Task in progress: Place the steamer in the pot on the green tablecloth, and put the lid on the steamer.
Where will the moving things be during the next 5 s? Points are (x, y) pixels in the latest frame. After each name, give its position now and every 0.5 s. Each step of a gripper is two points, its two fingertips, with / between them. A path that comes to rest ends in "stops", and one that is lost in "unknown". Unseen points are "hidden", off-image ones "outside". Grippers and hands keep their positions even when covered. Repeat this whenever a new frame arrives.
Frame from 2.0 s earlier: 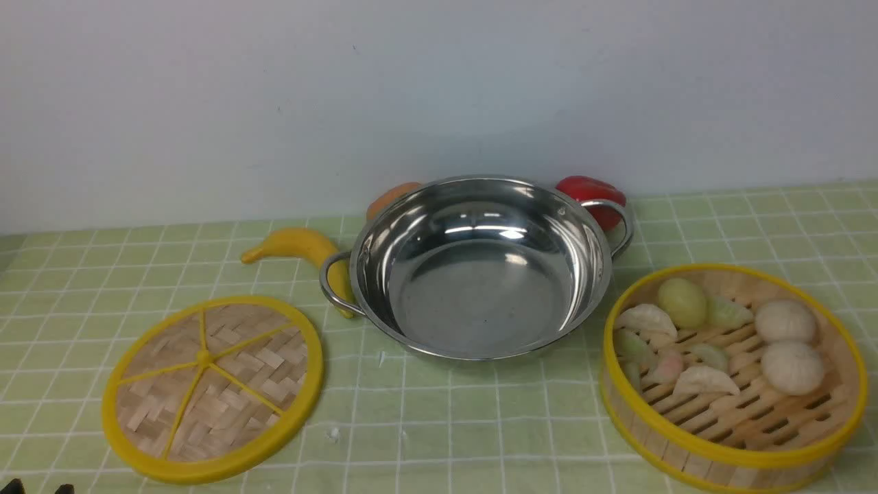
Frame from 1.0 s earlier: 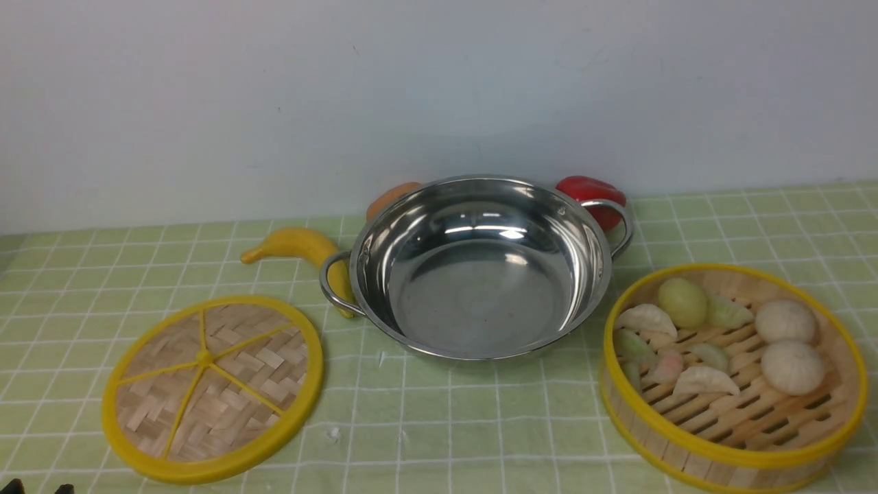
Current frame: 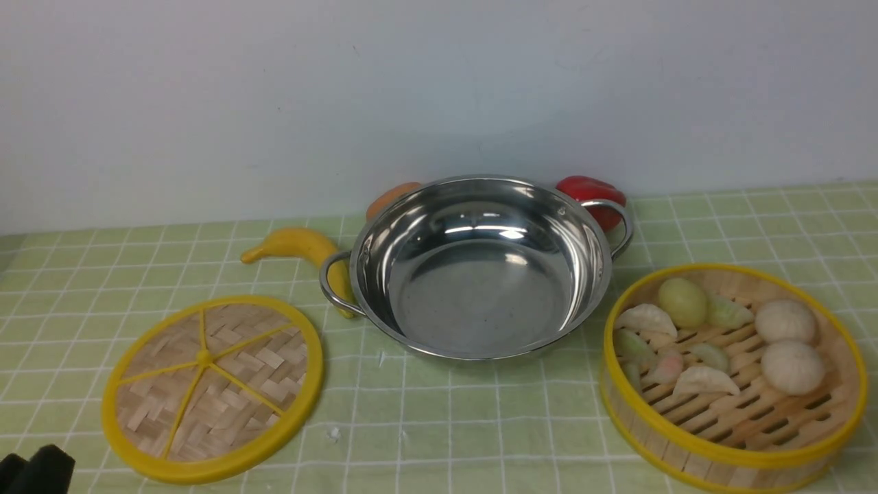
bamboo steamer with dumplings: (734, 376) (734, 376) (734, 376) (734, 376) (734, 376) (734, 376) (750, 385) (805, 391) (737, 285) (620, 186) (474, 228)
robot's left gripper: (30, 468)/(66, 464) outside outside (144, 394)/(178, 393) (146, 398)/(180, 398) (146, 390)/(180, 391) stops
robot's right gripper: outside outside outside outside (875, 344)/outside (858, 334)/outside (849, 383)/(873, 386) outside outside (704, 166)/(712, 166) (566, 204)/(573, 204)

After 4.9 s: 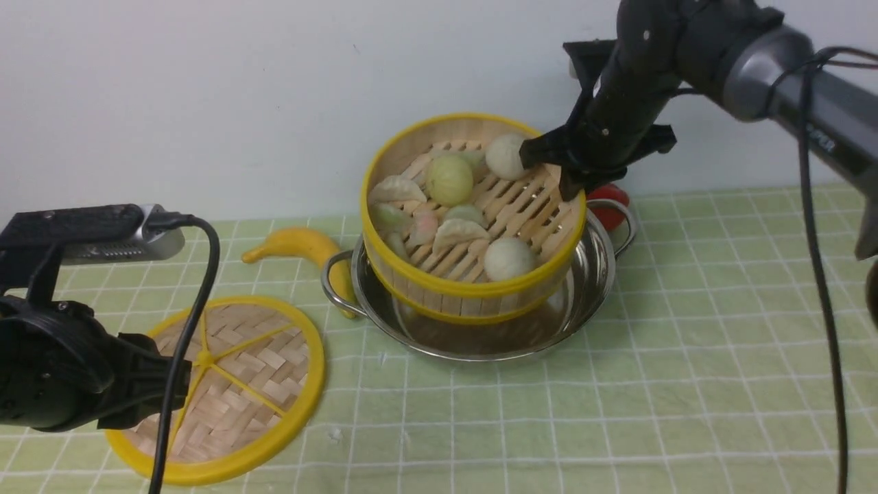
bamboo steamer with dumplings: (473, 220) (477, 262) stops
woven lid with yellow rim: (213, 388) (213, 388) (213, 388) (213, 388) (213, 388) (213, 388) (293, 331) (373, 274) (442, 228) (465, 232) (475, 242)
robot's left gripper: (146, 390)/(180, 390) (146, 390)/(180, 390) (126, 376)/(161, 376) (148, 322)/(180, 321) (176, 341)/(204, 341) (190, 348)/(217, 349) (197, 350)/(211, 351) (174, 189)/(190, 190) (445, 191)/(459, 198) (480, 194)/(494, 202) (467, 201)/(480, 207)
robot's right gripper: (567, 192)/(574, 192) (566, 239)/(573, 239) (553, 245)/(572, 245) (544, 170)/(597, 166) outside outside outside outside outside outside outside

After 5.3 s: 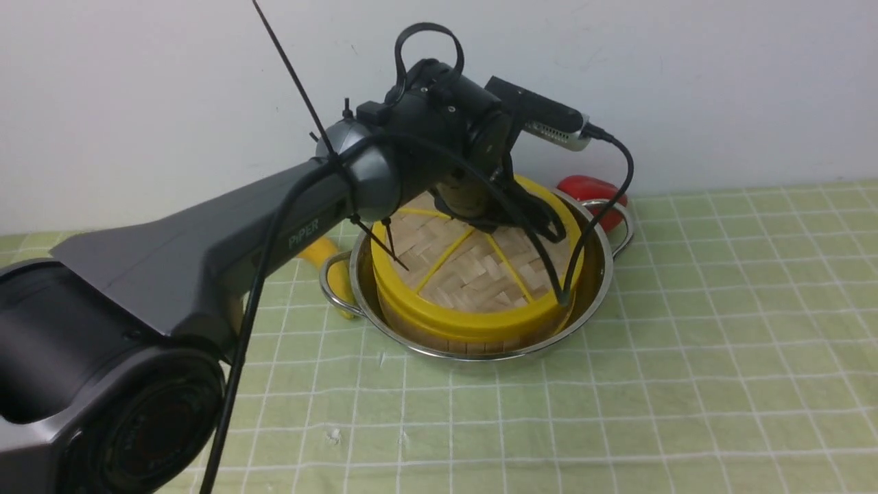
robot's left gripper: (480, 210)/(493, 216) (482, 212)/(495, 218) (478, 212)/(491, 218) (473, 210)/(495, 219) (395, 135)/(455, 167) (354, 121)/(356, 122) (298, 234)/(298, 234) (241, 350)/(241, 351) (128, 320)/(132, 321) outside outside

